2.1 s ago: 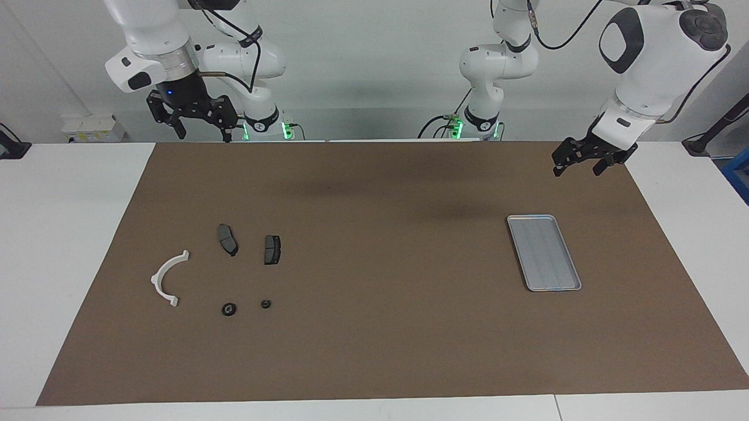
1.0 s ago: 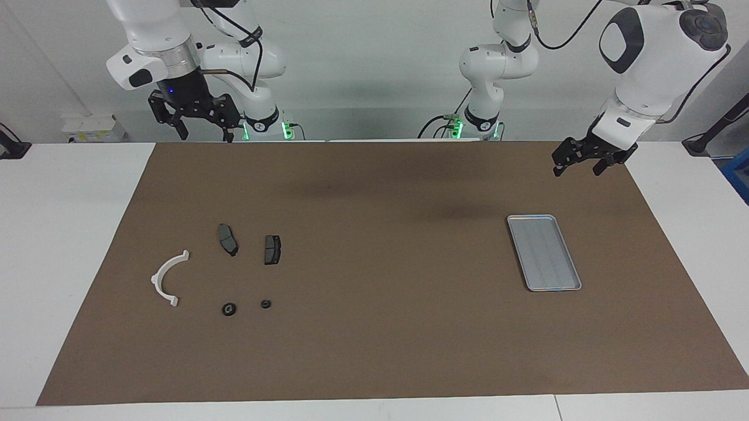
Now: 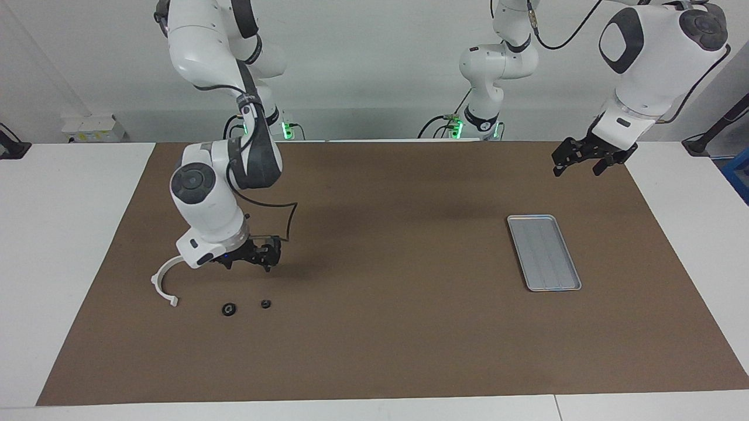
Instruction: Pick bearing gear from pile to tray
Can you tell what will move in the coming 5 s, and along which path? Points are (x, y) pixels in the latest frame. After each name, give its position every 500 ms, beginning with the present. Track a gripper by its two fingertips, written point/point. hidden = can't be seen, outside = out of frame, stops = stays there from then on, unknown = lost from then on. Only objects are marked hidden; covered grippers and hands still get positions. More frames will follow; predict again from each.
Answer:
small black bearing gear: (266, 304) (266, 304) (266, 304) (266, 304) (266, 304) (266, 304) (268, 278) (376, 213) (419, 223) (418, 247) (414, 249)
robot's right gripper: (231, 265)/(266, 267) (246, 295)/(279, 302) (248, 304)/(278, 312) (251, 305)/(277, 312) (260, 303)/(272, 307) (261, 304)/(269, 306) (271, 253)/(280, 255) (392, 193)/(400, 197) (417, 227)/(424, 231) (414, 248)/(421, 252) (401, 245)/(416, 255)

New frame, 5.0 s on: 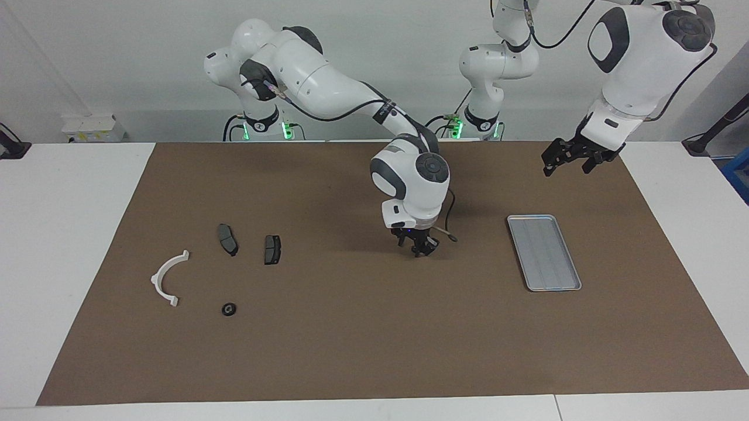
small black bearing gear: (414, 249) (414, 249) (414, 249) (414, 249) (414, 249) (438, 239) (482, 221) (514, 219) (533, 232) stops
large black bearing gear: (228, 309) (228, 309) (228, 309) (228, 309) (228, 309) (228, 309) (228, 309) (227, 308) (225, 300) (267, 246) (358, 204)
robot's left gripper: (549, 173)/(586, 169) (498, 210)/(525, 196) (416, 253)/(440, 237) (407, 254)/(428, 240) (409, 254)/(423, 244) (421, 249)/(427, 245) (494, 215)/(501, 212) (540, 218)/(547, 217) (536, 231)/(543, 230) (538, 232)/(545, 231) (533, 233)/(549, 229)
robot's right gripper: (401, 245)/(416, 255) (298, 237)/(334, 251) (190, 276)/(229, 281) (206, 295)/(240, 302) (208, 304)/(241, 311) (206, 303)/(238, 311) (210, 304)/(237, 310) (221, 307)/(233, 310) (217, 302)/(230, 304) (249, 233)/(264, 236) (371, 198)/(384, 203)

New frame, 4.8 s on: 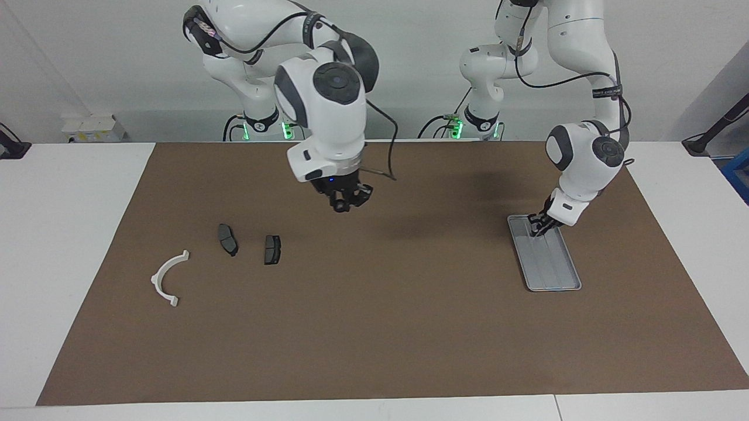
large black bearing gear: (341, 207) (383, 203) (411, 247) (412, 248) (409, 248) (405, 250) (403, 250) (403, 250) (425, 250) (505, 250) (536, 256)
robot's left gripper: (537, 232)/(545, 231) (531, 233)/(553, 228) (518, 234)/(544, 226) (507, 236)/(533, 226) (468, 240)/(492, 226) (404, 260)/(428, 245) (405, 260)/(424, 247) (402, 257)/(421, 245) (413, 251)/(421, 246) (533, 252)/(543, 248) (547, 260)/(557, 257)
robot's right gripper: (334, 204)/(347, 208) (394, 213)/(405, 219) (407, 245)/(416, 251) (398, 245)/(414, 255) (353, 247)/(383, 264) (303, 249)/(337, 263) (283, 254)/(320, 262) (227, 255)/(267, 253) (185, 231)/(228, 227) (173, 178)/(217, 175) (172, 145)/(216, 144)

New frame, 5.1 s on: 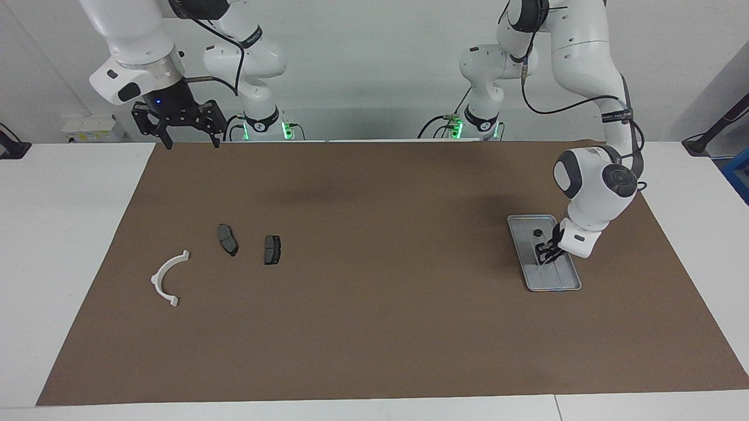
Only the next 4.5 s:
robot's left gripper: (544, 260)/(554, 257) (544, 253)/(565, 247) (569, 190)/(599, 180) (565, 182)/(595, 174) (558, 192)/(591, 184) (559, 185)/(592, 178) (559, 182)/(593, 175) (563, 176)/(598, 170) stops

